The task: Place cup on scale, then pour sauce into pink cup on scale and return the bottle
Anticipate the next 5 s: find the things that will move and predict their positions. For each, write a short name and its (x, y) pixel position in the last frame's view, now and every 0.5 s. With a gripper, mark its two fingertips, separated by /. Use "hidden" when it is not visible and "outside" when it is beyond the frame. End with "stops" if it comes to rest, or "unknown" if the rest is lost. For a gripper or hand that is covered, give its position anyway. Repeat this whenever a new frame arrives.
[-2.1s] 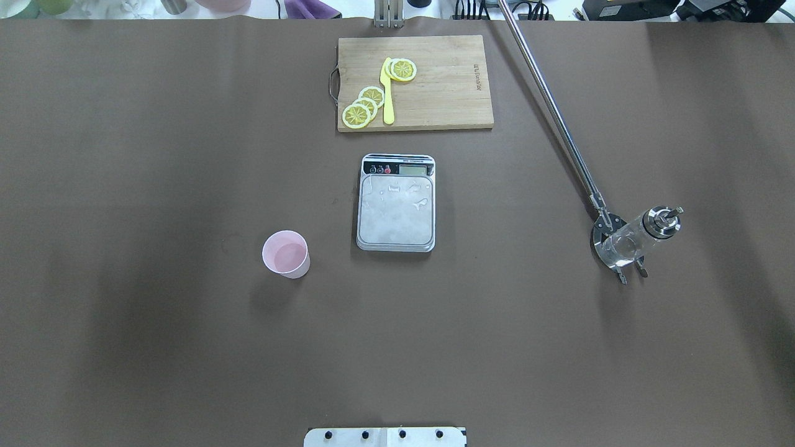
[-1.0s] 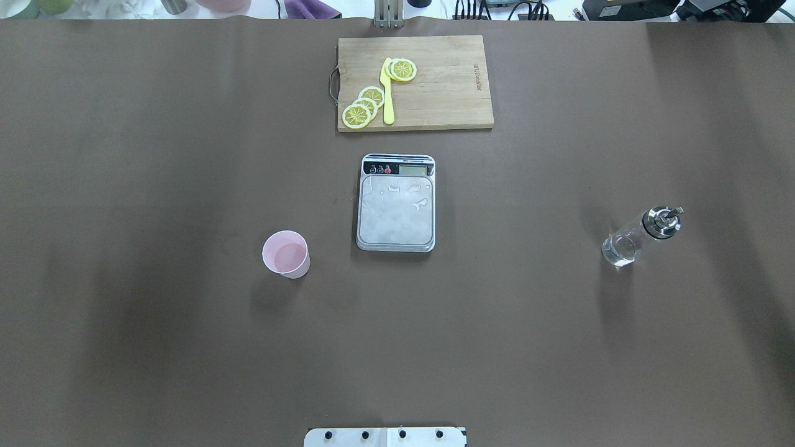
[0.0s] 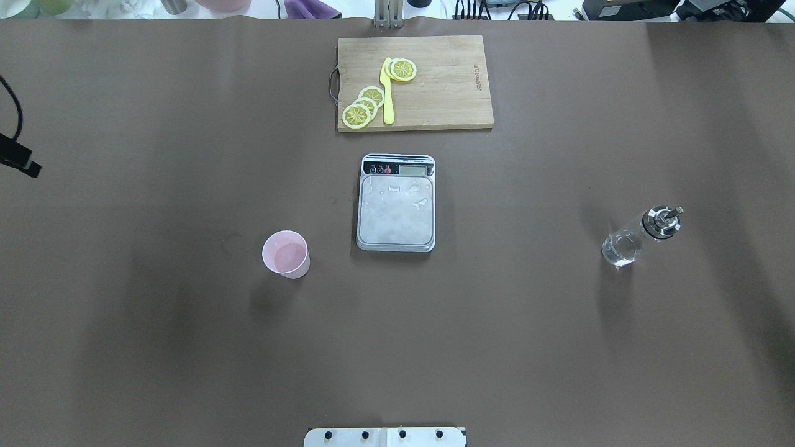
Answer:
pink plastic cup: (286, 255) (286, 255) (286, 255) (286, 255) (286, 254) (301, 245) (342, 228) (372, 208) (391, 193) (389, 188) (388, 184)
robot's left gripper: outside/(41, 173) (131, 217)/(180, 216) (206, 255)/(254, 254) (228, 251)/(273, 250) (244, 251)/(273, 250) (275, 247)/(276, 247) (337, 224)/(338, 224) (370, 199)/(371, 199) (368, 188)/(369, 188) (348, 180)/(372, 177) (255, 180)/(306, 173)

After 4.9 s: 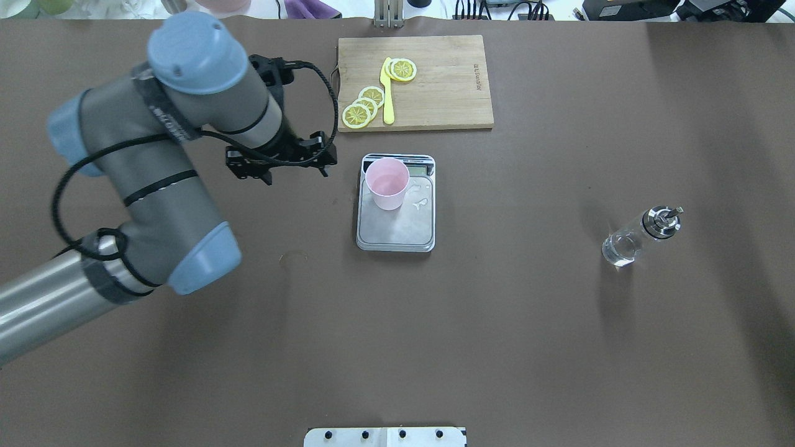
robot's left gripper: (272, 179)/(323, 172) (184, 173)/(239, 170) (166, 163)/(222, 161) (161, 160)/(217, 157) (159, 157)/(215, 153) (158, 155)/(214, 151) stops
robot's right gripper: outside outside outside (730, 261)/(738, 223) (701, 252)/(710, 212) (674, 260)/(682, 222) (663, 246)/(673, 210) (663, 249)/(672, 213) (636, 252)/(645, 217) (626, 249)/(635, 215) (624, 247)/(632, 214)

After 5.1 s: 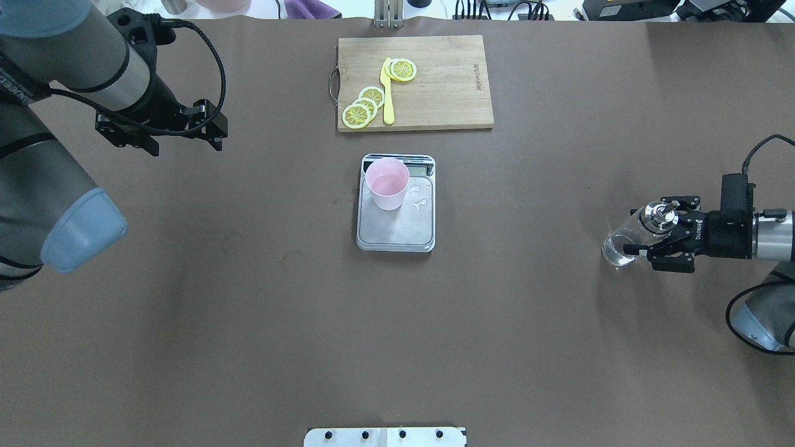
clear glass bottle with metal spout: (640, 233) (637, 234) (629, 227) (612, 205) (583, 190) (546, 180) (495, 187) hidden hidden hidden hidden
robot's left gripper: (160, 150)/(218, 146) (162, 149)/(220, 144) (162, 149)/(221, 145) (163, 148)/(221, 144) (154, 138)/(213, 134) (127, 116)/(187, 115) (107, 101)/(167, 103) (92, 90)/(152, 95) (63, 81)/(123, 91) outside/(53, 90) outside/(30, 94)
robot's right gripper: (624, 247)/(631, 214) (624, 252)/(630, 221) (613, 243)/(618, 215) (596, 220)/(604, 193) (566, 200)/(579, 176) (517, 195)/(535, 171) (481, 210)/(504, 182) (474, 209)/(494, 179) (463, 193)/(482, 163) (463, 190)/(478, 158) (469, 187)/(480, 153)

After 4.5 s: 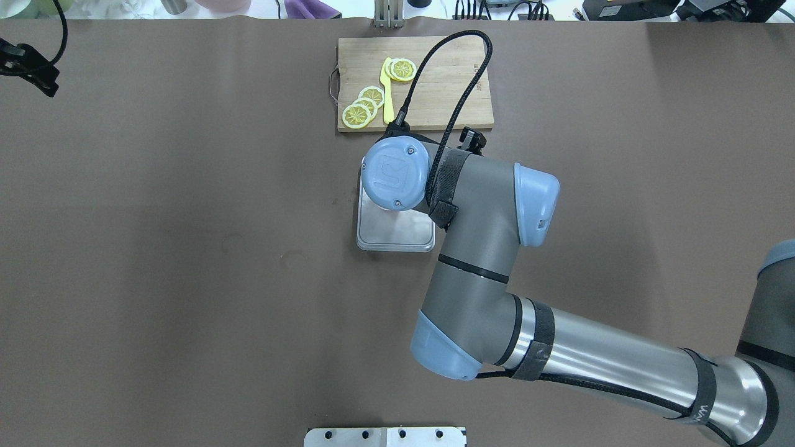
clear glass bottle with metal spout: hidden hidden (462, 170) (461, 161) (463, 156) (466, 156) (469, 156) (479, 160) (518, 152) (586, 139) (664, 134)
robot's left gripper: outside/(52, 90) outside/(29, 94) outside/(16, 100) outside/(15, 101) outside/(15, 103) outside/(15, 103) outside/(15, 103) outside/(18, 99) outside/(18, 99) outside/(20, 97) outside/(23, 92)
robot's right gripper: (464, 190)/(479, 158) (469, 187)/(480, 153) (475, 181)/(482, 145) (475, 176)/(476, 140) (481, 172)/(478, 135) (486, 169)/(480, 132) (485, 164)/(479, 127) (491, 180)/(495, 144) (509, 171)/(524, 137) (592, 139)/(613, 110) (644, 150)/(667, 128)

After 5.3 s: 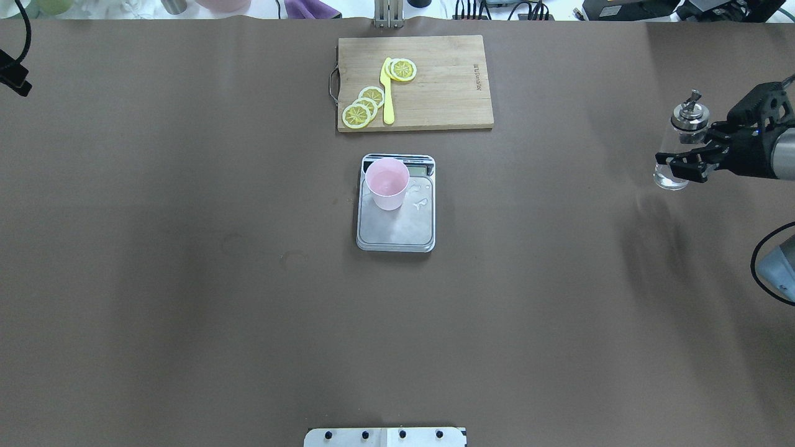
clear glass bottle with metal spout: (682, 144) (692, 147) (700, 154) (713, 163) (713, 168) (710, 173) (702, 185) (704, 192) stops
robot's left gripper: outside/(24, 90) outside/(25, 89) outside/(26, 87) outside/(25, 87) outside/(26, 87) outside/(27, 86) outside/(27, 85) outside/(28, 83) outside/(29, 82) outside/(27, 86) outside/(8, 112)
robot's right gripper: (660, 156)/(681, 136) (669, 156)/(689, 139) (680, 166)/(699, 148) (689, 171)/(707, 152) (690, 177)/(708, 158) (687, 183)/(705, 164) (685, 189)/(704, 168) (697, 210)/(719, 181) (763, 237)/(785, 207) outside outside

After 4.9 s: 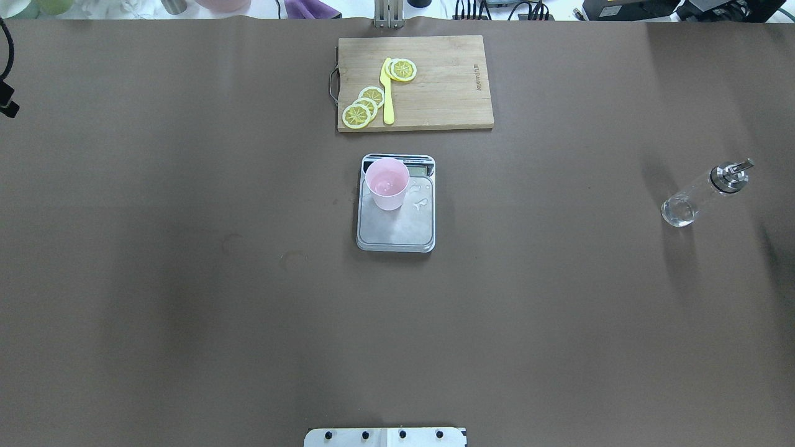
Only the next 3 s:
robot's left gripper: outside/(12, 110) outside outside outside outside outside outside

